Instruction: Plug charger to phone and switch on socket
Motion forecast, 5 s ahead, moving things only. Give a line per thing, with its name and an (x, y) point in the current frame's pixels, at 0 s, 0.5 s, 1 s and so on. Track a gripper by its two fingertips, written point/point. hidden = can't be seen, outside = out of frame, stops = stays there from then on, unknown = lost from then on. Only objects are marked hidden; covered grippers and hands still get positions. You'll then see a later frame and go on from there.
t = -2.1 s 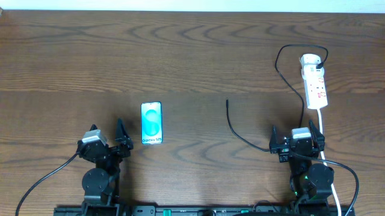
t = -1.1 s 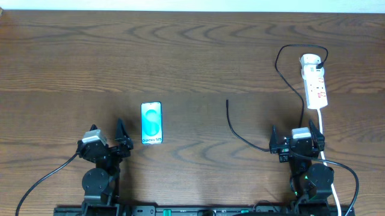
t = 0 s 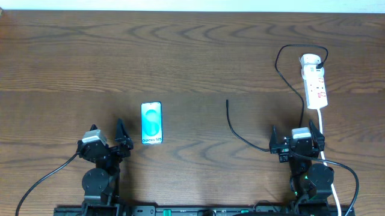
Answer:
robot's left gripper: (95, 127)/(119, 122) (95, 126)/(119, 121) (94, 89)/(121, 85) (111, 79)/(135, 76) (112, 83)/(136, 80) (122, 81)/(127, 81) (109, 85)/(140, 82) (121, 106)/(150, 102) (129, 113)/(158, 109) stops

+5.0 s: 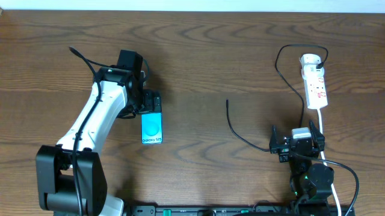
robot's left gripper: (130, 113)/(158, 109) (140, 116)/(167, 115) (137, 115)/(165, 114) (138, 114)/(165, 112) (137, 116)/(165, 114) (137, 123)/(164, 121) (137, 123)/(164, 121) (138, 124)/(165, 122) (138, 128)/(165, 126) (139, 125)/(166, 123) (139, 125)/(166, 123)

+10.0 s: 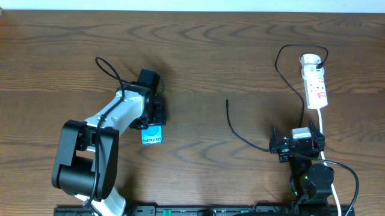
smartphone with blue screen: (152, 123) (152, 124) (152, 124) (152, 114) (156, 79) (150, 65) (156, 61) (163, 60) (164, 59) (156, 67) (146, 78)
robot's left gripper: (143, 125)/(162, 123) (143, 125)/(162, 123) (143, 126)/(161, 124) (142, 115)/(161, 112) (153, 80)/(170, 73) (141, 71)/(148, 53) (160, 70)/(160, 47) (167, 70)/(164, 46) (167, 70)/(164, 46) (163, 68)/(160, 44) (143, 86)/(148, 66)

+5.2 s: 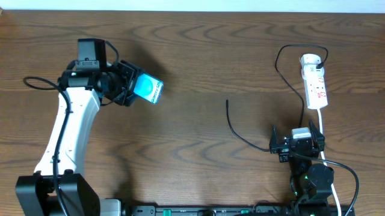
smartphone with blue screen: (141, 83) (146, 91) (151, 96) (151, 96) (151, 95) (150, 95) (150, 94) (151, 93) (154, 92) (158, 90) (164, 87)
robot's left gripper: (137, 93)/(144, 74) (141, 98)/(152, 80) (144, 103)/(155, 86) (144, 103)/(155, 86) (144, 101)/(154, 84) (144, 101)/(155, 84) (144, 100)/(155, 83) (145, 100)/(155, 83) (148, 99)/(158, 82) (154, 97)/(163, 79) (163, 93)/(171, 75)
robot's right gripper: (274, 126)/(307, 122) (274, 126)/(307, 122) (274, 126)/(307, 122) (270, 127)/(302, 122) (277, 116)/(312, 111) (251, 92)/(278, 83) (251, 87)/(274, 90) (246, 88)/(266, 100) (227, 77)/(248, 86) (207, 81)/(224, 87) (200, 84)/(217, 88)

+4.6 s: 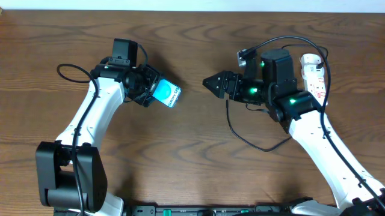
smartphone with blue screen: (159, 89) (165, 86) (167, 85) (168, 84) (170, 85) (170, 85) (172, 85) (172, 85) (174, 85) (177, 86) (179, 87)
robot's left gripper: (156, 96)/(164, 78) (164, 93)/(172, 75) (166, 93)/(172, 74) (167, 93)/(170, 73) (172, 95)/(175, 75) (172, 95)/(176, 75) (174, 95)/(178, 75) (174, 95)/(178, 75) (175, 95)/(179, 75) (177, 96)/(181, 76) (178, 96)/(182, 77)
robot's right gripper: (204, 82)/(221, 87) (198, 85)/(214, 89) (190, 89)/(206, 90) (191, 85)/(208, 86) (184, 87)/(200, 87) (186, 86)/(201, 86) (187, 88)/(201, 87) (185, 88)/(194, 87) stops

